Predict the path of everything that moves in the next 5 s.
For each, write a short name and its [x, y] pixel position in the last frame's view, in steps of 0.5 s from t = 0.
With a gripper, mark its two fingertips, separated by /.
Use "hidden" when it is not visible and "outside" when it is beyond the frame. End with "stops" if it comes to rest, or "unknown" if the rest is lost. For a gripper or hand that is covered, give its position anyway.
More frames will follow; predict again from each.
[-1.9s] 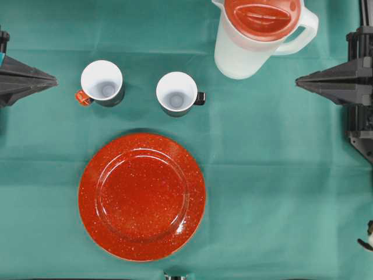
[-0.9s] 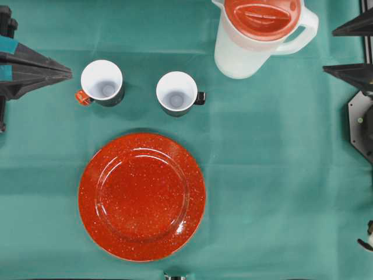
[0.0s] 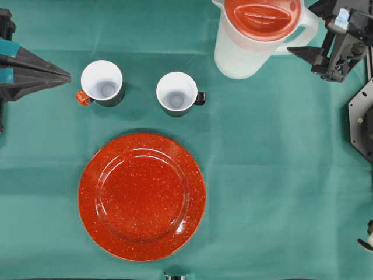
white pitcher with red lid: [258, 33] [262, 33] [318, 35] [311, 30] [304, 24] [282, 19] [238, 13] [207, 13] [234, 22] [294, 45] [255, 15]
robot's right gripper: [289, 49]/[306, 12] [305, 30]/[310, 18] outside outside outside outside outside outside outside [311, 7]/outside outside

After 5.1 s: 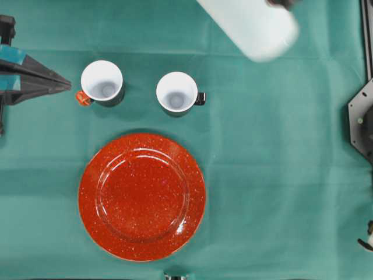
white pitcher with red lid: [241, 6] [268, 23] [258, 18] [257, 22] [263, 33] [270, 43] [292, 27] stops
robot's left gripper: [73, 86]/[73, 87] [72, 91]/[72, 92] [71, 91]/[71, 92] [70, 92]/[70, 93] [69, 93]/[69, 93] [67, 93]/[67, 94] [63, 93]/[63, 93] stops
robot's right gripper: outside outside outside outside outside outside outside [243, 84]/[259, 49] [217, 119]/[228, 83] [203, 119]/[213, 84] [196, 113]/[205, 80]

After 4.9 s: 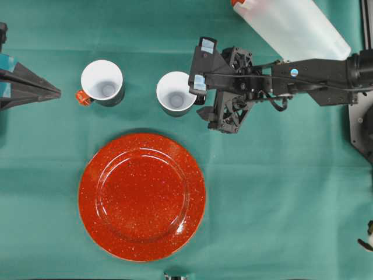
mug with black handle: [178, 94] [178, 92] [180, 87] [183, 59] [178, 53] [168, 63] [166, 72] [179, 77] [187, 81] [194, 83] [202, 82]
robot's left gripper: [62, 94]/[62, 95] [62, 94]/[62, 94] [58, 94]/[58, 95] [56, 94]/[56, 94] [56, 93]/[56, 94] [57, 93]/[57, 94] [57, 92]/[57, 93] [56, 92]/[56, 92] [56, 92]/[56, 92] [54, 91]/[54, 92] [50, 109]/[50, 110]
robot's right gripper: [196, 114]/[206, 81] [196, 101]/[199, 89] [197, 95]/[200, 84] [207, 67]/[211, 55] [212, 56]/[216, 43] [191, 77]/[194, 67] [175, 77]/[178, 68] [207, 88]/[210, 79] [204, 87]/[207, 78] [210, 106]/[220, 73] [225, 126]/[234, 88]

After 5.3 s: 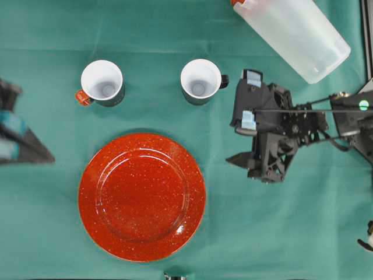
red speckled plate: [142, 197] [142, 197] [142, 197] [142, 197] [142, 197] [142, 197] [144, 198] [156, 206] [154, 206] [146, 204] [142, 203]
robot's left gripper: [53, 157]/[53, 158] [52, 176]/[52, 177] [38, 135]/[45, 170] [52, 149]/[68, 176] [71, 160]/[86, 185] [78, 162]/[94, 187] [82, 164]/[97, 188] [98, 177]/[99, 181] [96, 177]/[98, 180] [89, 174]/[90, 178] [86, 173]/[87, 176]
robot's right gripper: [229, 163]/[237, 125] [232, 171]/[242, 134] [225, 172]/[235, 135] [222, 172]/[233, 135] [223, 172]/[234, 135] [222, 172]/[234, 136] [222, 172]/[234, 136] [222, 171]/[233, 134] [223, 169]/[234, 133] [199, 150]/[211, 114] [180, 155]/[191, 123]

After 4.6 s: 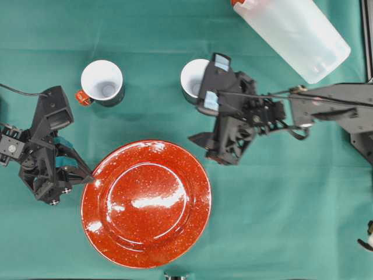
red speckled plate: [146, 204] [142, 202] [136, 198] [133, 195] [132, 192] [135, 182] [138, 177] [142, 173] [141, 172] [133, 168] [120, 157]
robot's left gripper: [89, 174]/[90, 177] [85, 171]/[86, 175] [87, 161]/[87, 165] [82, 158]/[82, 163] [83, 152]/[83, 155] [82, 141]/[83, 160] [77, 131]/[81, 167] [88, 139]/[94, 174] [96, 153]/[96, 160] [87, 150]/[87, 152] [73, 126]/[73, 129]
robot's right gripper: [189, 144]/[200, 109] [180, 165]/[190, 133] [180, 174]/[190, 143] [171, 176]/[175, 162] [180, 174]/[182, 164] [177, 163]/[180, 153] [180, 156]/[182, 146] [175, 153]/[177, 142] [176, 151]/[178, 142] [172, 149]/[174, 140] [158, 129]/[161, 120]

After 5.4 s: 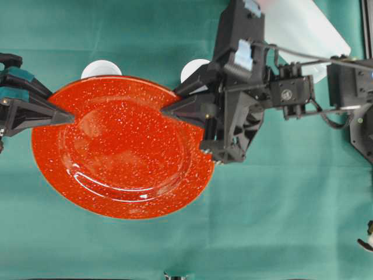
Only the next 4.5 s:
red speckled plate: [123, 147] [111, 151] [101, 154] [103, 151] [104, 148] [98, 141] [96, 126] [93, 116] [91, 110] [90, 102]
robot's left gripper: [75, 115]/[74, 117] [75, 111]/[75, 113] [79, 107]/[79, 109] [81, 103]/[81, 105] [82, 101]/[82, 103] [88, 91]/[88, 94] [86, 64]/[86, 67] [80, 56]/[80, 58] [79, 42]/[79, 44] [84, 36]/[84, 39]
robot's right gripper: [165, 112]/[168, 102] [172, 112]/[178, 98] [161, 117]/[165, 105] [164, 116]/[167, 108] [179, 116]/[185, 99] [195, 135]/[204, 106] [199, 146]/[202, 118] [217, 141]/[219, 113] [190, 154]/[191, 123] [148, 153]/[152, 123]

